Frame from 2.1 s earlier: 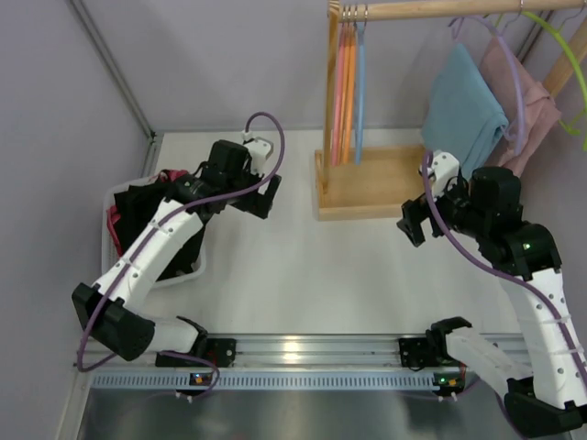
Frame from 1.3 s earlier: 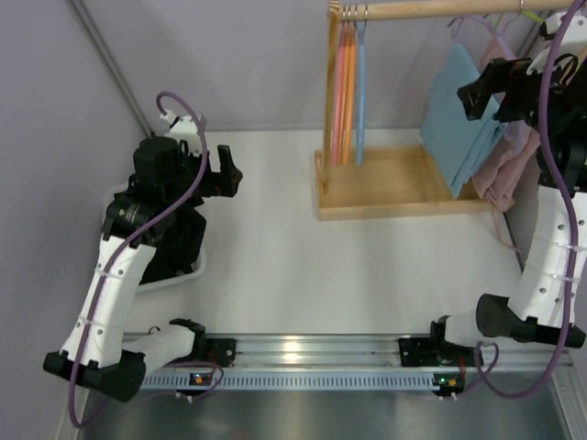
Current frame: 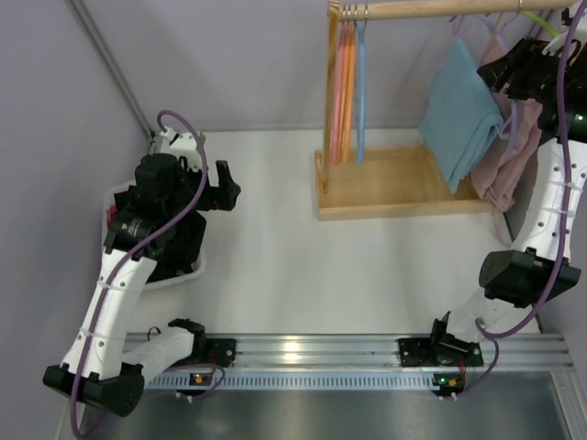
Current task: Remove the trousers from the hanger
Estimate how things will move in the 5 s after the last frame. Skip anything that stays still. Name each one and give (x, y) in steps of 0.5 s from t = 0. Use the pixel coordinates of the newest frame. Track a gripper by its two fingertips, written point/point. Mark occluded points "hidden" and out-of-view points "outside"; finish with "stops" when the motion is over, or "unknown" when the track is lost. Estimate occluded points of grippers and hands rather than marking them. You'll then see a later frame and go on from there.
light blue trousers: (460, 114) (457, 113) (446, 117) (443, 114) (448, 113) (439, 146) (439, 195) (446, 216) (447, 205) (448, 208) (446, 210)
purple hanger: (495, 71) (485, 69) (477, 70) (476, 67) (481, 71) (474, 108) (472, 161) (478, 181) (487, 168) (485, 171) (482, 175)
robot's left gripper: (204, 184)/(238, 189) (206, 183)/(240, 187) (199, 172)/(234, 175) (191, 161)/(228, 164) (192, 154)/(230, 159) (212, 171)/(245, 187) (253, 209)/(275, 237) (330, 224)/(349, 259) (387, 211)/(412, 250) (420, 221)/(438, 252) (430, 212)/(450, 237)
robot's right gripper: (479, 69)/(499, 73) (474, 68)/(476, 68) (468, 58)/(469, 59) (466, 55)/(466, 56) (473, 50)/(473, 51) (469, 94)/(470, 94) (457, 156)/(458, 157) (473, 161)/(474, 162) (481, 144)/(481, 146) (478, 147)/(478, 149) (474, 151)/(474, 153)

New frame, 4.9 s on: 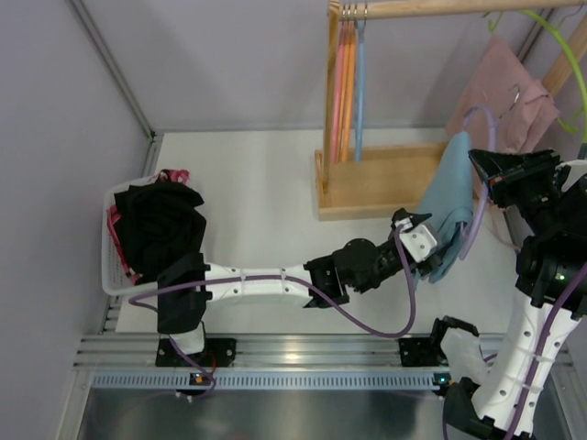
light blue trousers: (446, 210) (446, 211) (443, 213) (421, 213) (409, 210) (417, 177) (380, 220) (307, 237) (238, 217) (169, 219) (104, 266)
purple hanger: (482, 175) (483, 173) (480, 174) (461, 175) (449, 183) (449, 221) (449, 224) (452, 216) (457, 207) (460, 201) (460, 198)
robot's left gripper: (431, 215)/(451, 242) (426, 197)/(445, 218) (441, 209)/(442, 211) (422, 193)/(425, 196) (419, 180)/(421, 183) (431, 136)/(434, 139) (388, 170)/(391, 174) (304, 199)/(307, 202) (213, 165)/(217, 166) (117, 167)/(121, 166) (43, 240)/(48, 237)
robot's right gripper: (474, 151)/(474, 152) (475, 151)/(475, 152) (473, 151)/(473, 152) (459, 156)/(459, 157) (451, 170)/(451, 171) (440, 203)/(440, 204) (440, 206)/(441, 207) (444, 197)/(444, 198) (447, 191)/(448, 192) (449, 185)/(450, 186) (448, 181)/(448, 182)

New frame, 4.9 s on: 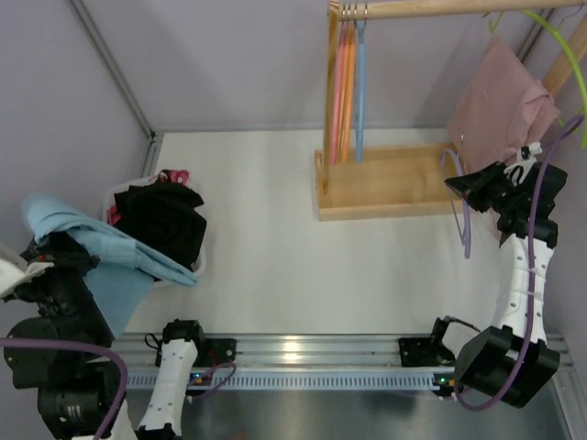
light blue trousers: (103, 258) (116, 274) (134, 243) (147, 241) (148, 238) stops
purple hanger: (460, 198) (460, 198) (460, 197) (460, 194) (458, 186) (449, 150) (438, 96) (419, 83) (393, 83) (379, 86) (376, 87)
robot's left gripper: (45, 221)/(50, 217) (65, 252)/(69, 249) (84, 200)/(88, 198) (132, 192)/(135, 190) (138, 195)/(168, 182) (128, 171)/(167, 164) (134, 173)/(173, 168) (134, 173)/(173, 168) (134, 173)/(173, 168) (135, 173)/(173, 168) (141, 172)/(179, 167)
robot's right gripper: (448, 181)/(449, 182) (448, 181)/(449, 182) (449, 180)/(449, 181) (449, 179)/(449, 180) (451, 169)/(452, 170) (432, 151)/(433, 152) (426, 84)/(426, 85) (408, 61)/(409, 62) (377, 71)/(378, 72) (368, 69)/(376, 75) (403, 82)/(424, 95)

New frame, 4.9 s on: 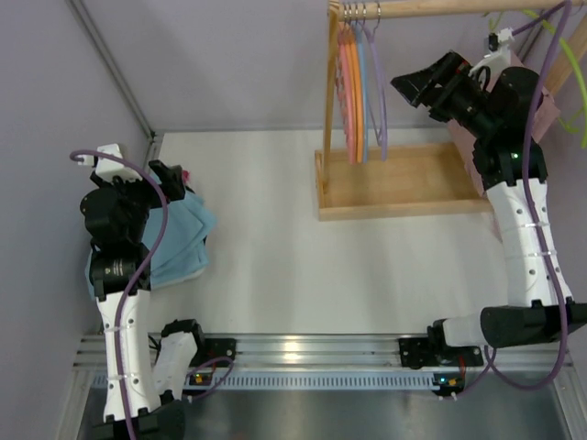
pink trousers: (502, 121) (502, 121) (502, 121) (502, 121) (496, 118) (497, 102) (493, 104) (487, 109) (465, 143) (454, 168) (451, 191)
green hanger: (551, 64) (551, 64) (551, 64) (551, 64) (544, 71) (532, 68) (531, 65) (528, 66) (504, 99) (489, 128) (486, 151)
robot's left gripper: (141, 172)/(178, 167) (151, 171)/(187, 168) (155, 171)/(190, 168) (154, 171)/(189, 168) (151, 169)/(187, 167) (150, 169)/(187, 166) (148, 165)/(185, 162) (148, 166)/(184, 163) (160, 171)/(197, 177) (214, 207)/(242, 225) (290, 220)/(310, 249)
robot's right gripper: (394, 80)/(415, 93) (484, 81)/(517, 87) outside (559, 57)/(584, 73) (531, 51)/(546, 61) (523, 50)/(524, 51) (521, 39)/(521, 40) (522, 34)/(522, 35) (498, 78)/(497, 79) (484, 111)/(484, 112) (480, 127)/(480, 127)

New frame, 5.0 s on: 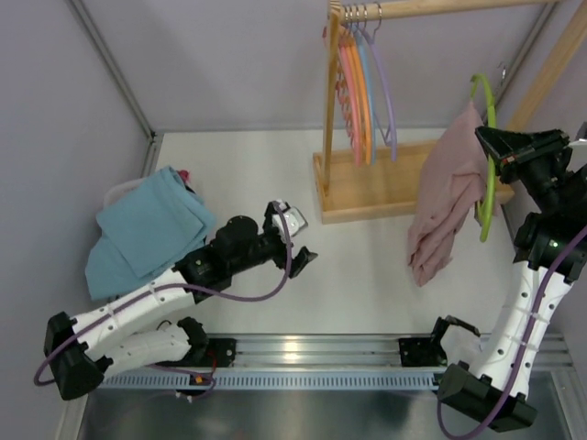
purple hanger: (381, 89) (380, 89) (380, 89) (381, 89) (381, 89) (381, 89) (381, 89) (377, 89) (366, 90) (358, 89) (368, 89)
pink trousers: (450, 192) (449, 216) (446, 235) (443, 230) (440, 218) (423, 220) (407, 227) (375, 222) (333, 211) (277, 216) (189, 213)
green hanger: (486, 153) (481, 176) (478, 191) (478, 190) (480, 185) (471, 188) (452, 203) (444, 215) (452, 226) (455, 223) (457, 219)
robot's left gripper: (295, 222)/(315, 252) (381, 236)/(403, 272) (416, 234)/(437, 271) (438, 223)/(461, 261) (433, 222)/(440, 231) (417, 213)/(417, 213) (411, 206)/(411, 206) (391, 196)/(391, 197) (323, 161)/(323, 161) (260, 170)/(260, 171) (159, 176)/(159, 176)
robot's right gripper: (480, 128)/(480, 129) (474, 147)/(474, 148) (472, 161)/(472, 162) (475, 159)/(474, 160) (477, 152)/(477, 153) (473, 157)/(473, 158) (453, 181)/(453, 182) (445, 201)/(445, 201) (448, 209)/(448, 210) (451, 205)/(451, 206) (452, 201)/(452, 202)

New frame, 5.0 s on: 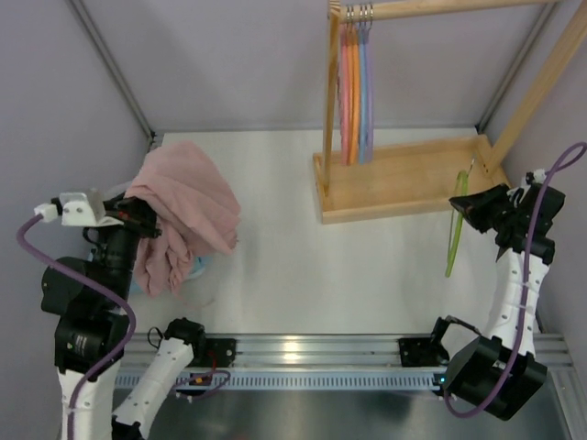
purple hanger: (369, 89) (381, 85) (384, 82) (382, 85) (377, 88) (372, 89) (366, 89) (366, 89) (367, 89) (363, 89) (362, 89)
pink trousers: (182, 213) (103, 258) (122, 239) (141, 225) (149, 217) stops
green hanger: (457, 219) (454, 218) (453, 216) (458, 201) (462, 177) (447, 148) (434, 98) (411, 84) (393, 86) (377, 90) (371, 88)
robot's left gripper: (151, 178)/(151, 178) (58, 232)/(59, 232) (83, 210)/(83, 210) (123, 175)/(123, 174) (123, 176)/(153, 170) (118, 154)/(162, 154) (127, 151)/(170, 153) (128, 153)/(171, 154) (129, 155)/(171, 155) (142, 149)/(181, 151) (207, 147)/(241, 157)
robot's right gripper: (452, 201)/(453, 202) (449, 200)/(449, 201) (447, 197)/(447, 198) (451, 187)/(451, 188) (457, 161)/(457, 161) (439, 137)/(440, 137) (424, 82)/(425, 82) (399, 61)/(399, 61) (374, 68)/(374, 68) (374, 68)/(389, 83) (421, 83)/(439, 99)

